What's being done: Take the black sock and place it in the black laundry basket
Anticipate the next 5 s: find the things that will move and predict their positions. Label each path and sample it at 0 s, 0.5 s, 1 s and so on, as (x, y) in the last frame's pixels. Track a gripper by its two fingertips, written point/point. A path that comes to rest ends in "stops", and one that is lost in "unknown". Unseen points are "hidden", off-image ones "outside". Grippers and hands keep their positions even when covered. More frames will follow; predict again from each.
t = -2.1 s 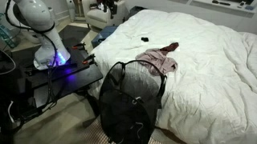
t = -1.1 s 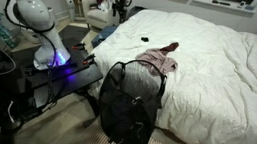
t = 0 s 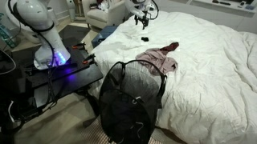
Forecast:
black sock: (145, 39) (145, 39) (145, 39) (145, 39) (145, 39) (145, 39) (145, 39) (145, 39) (145, 39) (147, 38) (155, 31)
gripper: (143, 29)/(137, 25) (146, 31)/(140, 27) (147, 35)/(141, 31) (148, 38)/(142, 35) (148, 40)/(142, 36) (149, 39)/(143, 35) (148, 40)/(143, 37) (146, 39)/(145, 38) (146, 39)/(146, 39) (149, 35)/(149, 35) (158, 25)/(158, 25)

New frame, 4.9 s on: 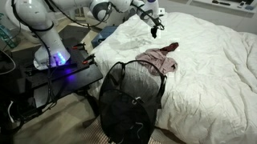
black sock: (154, 32) (160, 26) (163, 22) (161, 23) (156, 26) (152, 29) (149, 27) (147, 23) (144, 20) (137, 26) (136, 42)
gripper: (157, 26)/(157, 26) (165, 19)/(164, 19) (168, 16)/(168, 16) (166, 14)/(166, 14) (161, 17)/(161, 17) (158, 23)/(158, 23) (154, 24)/(154, 24) (158, 14)/(158, 14) (151, 9)/(151, 9) (144, 14)/(144, 14) (142, 33)/(142, 33)

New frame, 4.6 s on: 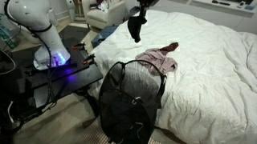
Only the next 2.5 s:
black sock: (135, 27) (136, 46) hidden hidden hidden hidden
gripper: (143, 17)/(143, 17) (142, 38)/(142, 38) (140, 57)/(140, 57) (144, 68)/(141, 64) (153, 69)/(143, 58) (159, 56)/(147, 46)

